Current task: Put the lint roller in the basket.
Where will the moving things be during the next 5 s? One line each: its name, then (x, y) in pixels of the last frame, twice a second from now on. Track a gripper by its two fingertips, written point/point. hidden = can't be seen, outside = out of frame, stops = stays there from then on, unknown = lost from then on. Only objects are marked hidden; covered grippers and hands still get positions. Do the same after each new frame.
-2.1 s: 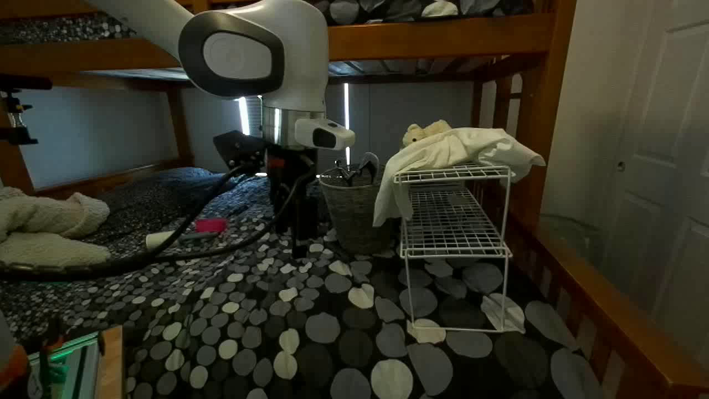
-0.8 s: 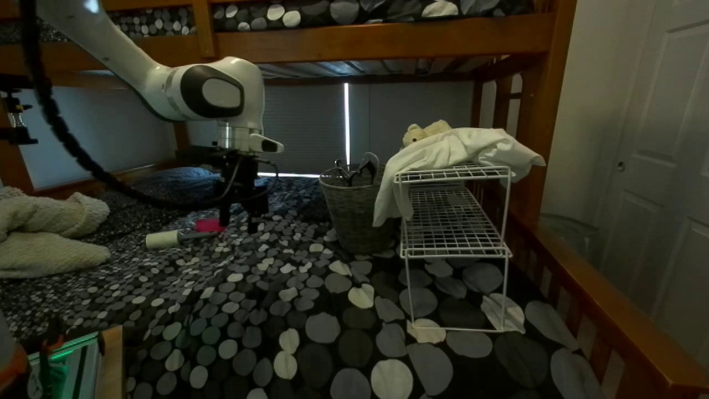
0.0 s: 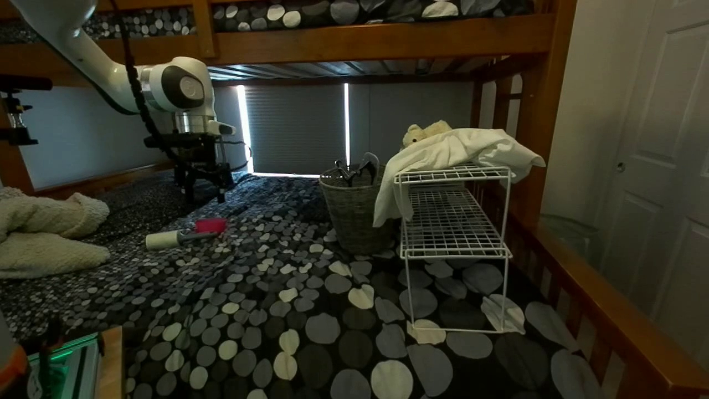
white lint roller with grey handle: (176, 238) (176, 238) (176, 238) (176, 238) (176, 238) (176, 238) (176, 238) (176, 238) (176, 238) (176, 238) (183, 222)
gripper: (223, 201)/(194, 201) (233, 216)/(216, 213) (216, 216)/(209, 211) (207, 213)/(200, 208) (206, 229)/(207, 220) (199, 226)/(199, 215) (186, 221)/(185, 213) (189, 234)/(189, 226) (191, 240)/(191, 234) (194, 238)/(194, 236) (197, 211)/(198, 208)

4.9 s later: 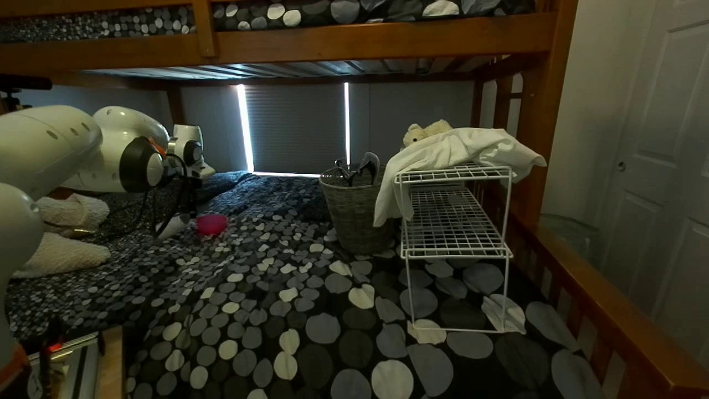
white lint roller with grey handle: (181, 223) (201, 217) (202, 221) (203, 233) (209, 236) stops
gripper: (196, 216)/(196, 213) (210, 199)/(213, 196) (211, 207)/(214, 205) (197, 216)/(200, 213) (187, 250)/(200, 244) (201, 235)/(220, 227) (215, 231)/(235, 222) (215, 234)/(234, 224) (215, 237)/(232, 228) (217, 244)/(228, 239) (222, 237)/(226, 235)

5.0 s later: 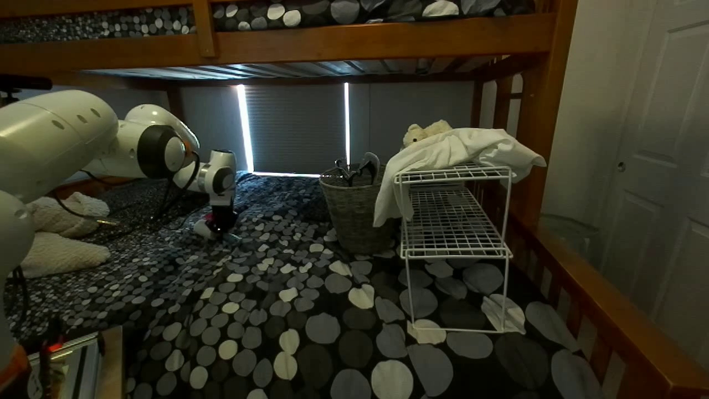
white lint roller with grey handle: (212, 233) (222, 200) (223, 192) hidden hidden hidden (301, 166) (329, 145) (351, 129) (343, 151) (336, 177)
gripper: (222, 237)/(226, 235) (235, 205)/(238, 203) (235, 202)/(239, 200) (248, 212)/(253, 210) (251, 214)/(256, 212) (278, 207)/(282, 204) (316, 162)/(317, 159) (342, 133)/(342, 131) (358, 115)/(358, 114) (346, 127)/(346, 126) (343, 137)/(343, 131)

